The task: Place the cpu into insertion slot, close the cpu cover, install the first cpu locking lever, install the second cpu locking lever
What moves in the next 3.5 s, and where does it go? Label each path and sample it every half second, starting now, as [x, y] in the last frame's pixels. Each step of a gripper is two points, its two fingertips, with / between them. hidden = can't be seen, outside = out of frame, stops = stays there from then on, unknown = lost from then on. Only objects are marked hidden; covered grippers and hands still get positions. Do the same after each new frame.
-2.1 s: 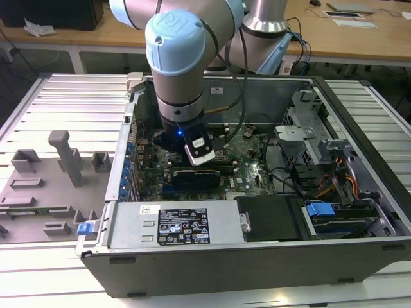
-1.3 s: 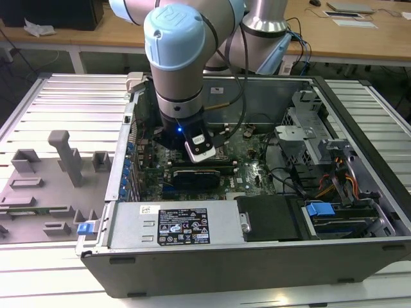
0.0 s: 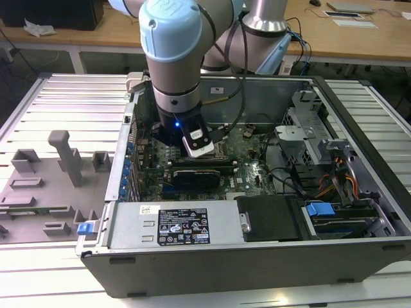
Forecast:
gripper: [186, 153]/[185, 153] [187, 150]/[187, 150] [195, 150]/[194, 150] [202, 151]/[202, 151] [206, 147]/[206, 147] [206, 144]/[206, 144] stops

